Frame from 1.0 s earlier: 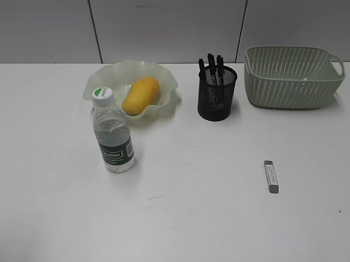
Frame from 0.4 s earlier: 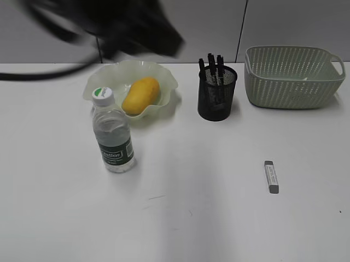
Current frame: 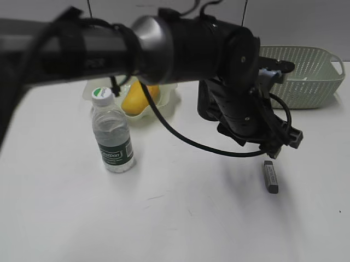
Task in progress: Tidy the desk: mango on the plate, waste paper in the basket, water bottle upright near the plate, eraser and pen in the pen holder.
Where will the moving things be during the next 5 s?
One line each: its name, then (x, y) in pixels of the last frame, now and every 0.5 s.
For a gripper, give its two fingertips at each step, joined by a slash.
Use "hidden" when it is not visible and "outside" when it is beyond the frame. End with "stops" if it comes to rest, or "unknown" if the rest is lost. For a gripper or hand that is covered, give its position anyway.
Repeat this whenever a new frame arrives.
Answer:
grey and white eraser: (271, 177) (271, 177) hidden (252, 86) hidden hidden hidden hidden hidden hidden hidden
robot's left gripper: (244, 138)/(271, 149) (260, 151)/(284, 162) (259, 164)/(273, 170) (242, 55)/(250, 56) (218, 51)/(224, 52) (212, 50)/(229, 53) outside/(206, 5) (25, 14)/(46, 25) outside stops

